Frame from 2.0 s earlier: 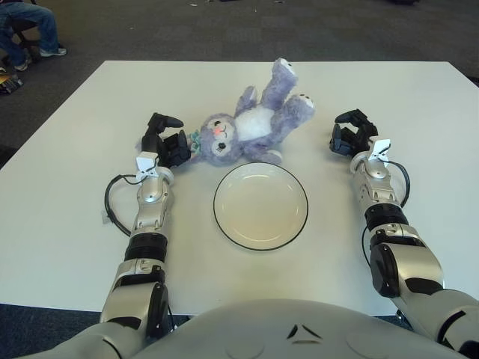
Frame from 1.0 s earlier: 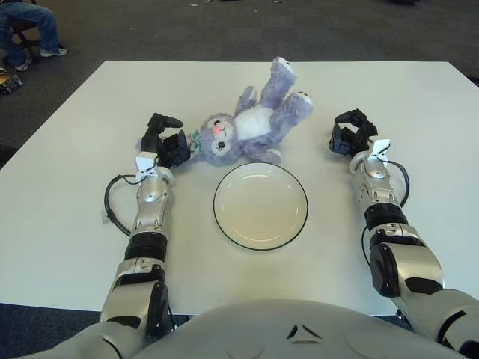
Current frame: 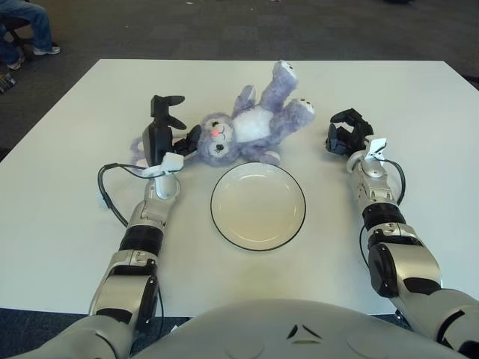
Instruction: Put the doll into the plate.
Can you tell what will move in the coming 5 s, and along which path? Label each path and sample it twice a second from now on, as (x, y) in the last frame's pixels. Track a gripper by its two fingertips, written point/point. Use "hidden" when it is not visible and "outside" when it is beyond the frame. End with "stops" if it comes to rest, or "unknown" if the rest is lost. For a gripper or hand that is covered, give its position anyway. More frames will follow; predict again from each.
purple plush rabbit doll: (245, 126) (244, 126) (243, 126) (243, 126) (243, 126) (243, 126) (245, 127) (250, 130) (253, 133) stops
left gripper: (198, 126)/(183, 98) (201, 134)/(174, 93) (204, 142)/(165, 88) (207, 149)/(165, 89) (210, 154)/(177, 94) (216, 167)/(194, 106) (219, 173)/(206, 114) (224, 170)/(215, 109) (229, 164)/(224, 100) (233, 160)/(232, 92) (238, 155)/(239, 84)

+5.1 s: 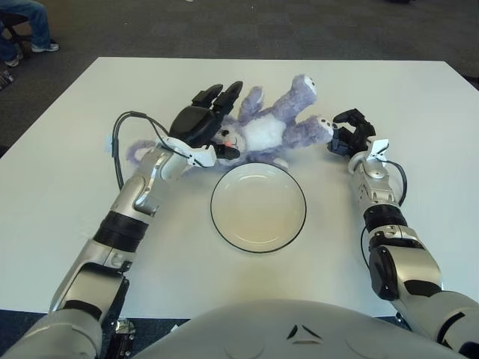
purple plush rabbit doll: (254, 133) (251, 133) (249, 133) (246, 133) (242, 135) (237, 137) (235, 141) (237, 143) (238, 143) (240, 142) (242, 141)
white plate with dark rim: (258, 208) (258, 208) (258, 208) (258, 208) (259, 209) (259, 210) (261, 213) (263, 217) stops
left gripper: (239, 154)/(241, 82) (235, 154)/(244, 94) (232, 154)/(246, 105) (227, 155)/(247, 115) (219, 159)/(241, 119) (210, 163)/(235, 123) (209, 171)/(234, 130) (212, 176)/(237, 134) (216, 176)/(238, 135) (220, 175)/(239, 135) (224, 173)/(239, 135)

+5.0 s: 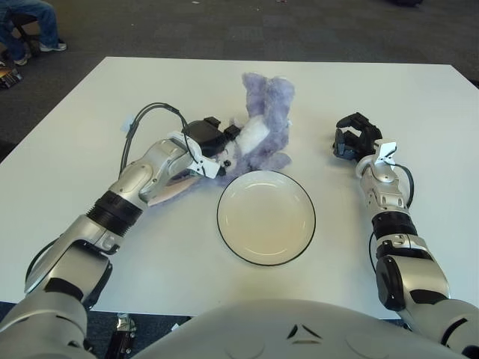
purple plush rabbit doll: (242, 141) (241, 140) (241, 140) (241, 140) (242, 140) (242, 139) (242, 136) (240, 136) (238, 133) (239, 129) (241, 124)
left gripper: (224, 173)/(239, 135) (223, 171)/(239, 134) (221, 169)/(239, 133) (220, 168)/(239, 133) (220, 167)/(239, 132) (218, 164)/(237, 129) (214, 158)/(232, 124) (211, 155)/(229, 122) (209, 151)/(226, 120) (209, 141)/(223, 112) (208, 129)/(220, 103)

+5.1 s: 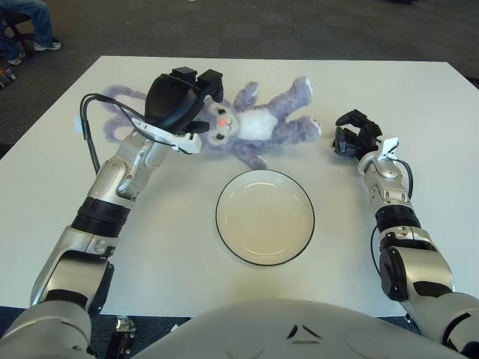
left gripper: (208, 126)/(219, 101) (212, 122)/(218, 99) (215, 119)/(217, 97) (216, 120)/(216, 95) (216, 127)/(216, 87) (217, 139)/(218, 80) (215, 149)/(220, 86) (214, 157)/(222, 96) (217, 158)/(225, 101) (220, 154)/(226, 99) (225, 150)/(228, 98)

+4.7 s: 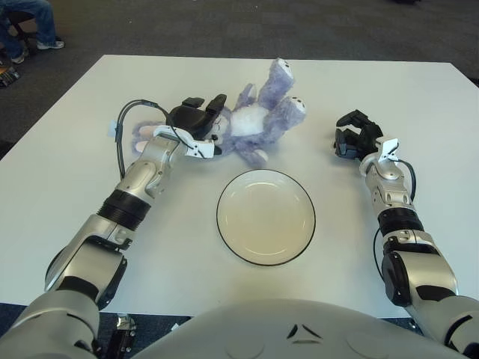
purple plush rabbit doll: (239, 123) (243, 120) (247, 117) (250, 115) (251, 116) (252, 118) (253, 121) (252, 123) (251, 124) stops
left gripper: (221, 151)/(225, 96) (228, 149)/(230, 99) (235, 146)/(235, 102) (241, 145)/(240, 105) (240, 145)/(240, 106) (237, 146)/(242, 107) (234, 146)/(243, 109) (232, 144)/(243, 111) (230, 140)/(242, 111) (229, 138)/(239, 110) (226, 136)/(237, 107)

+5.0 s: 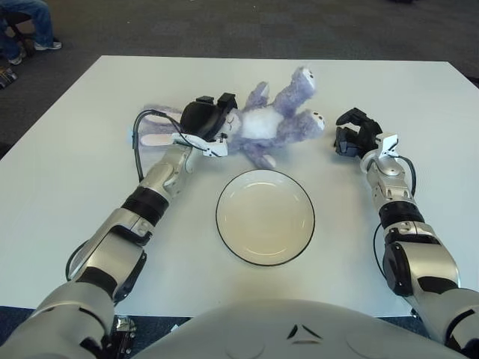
purple plush rabbit doll: (248, 123) (247, 119) (246, 116) (246, 112) (248, 109) (251, 116) (254, 130) (256, 150) (255, 171) (257, 182) (258, 187)
left gripper: (226, 136)/(237, 107) (222, 137)/(235, 101) (220, 136)/(233, 96) (220, 133)/(233, 91) (220, 131)/(233, 87) (221, 138)/(235, 92) (222, 151)/(239, 105) (221, 168)/(241, 122) (222, 187)/(242, 141) (222, 194)/(246, 151) (222, 199)/(246, 156)

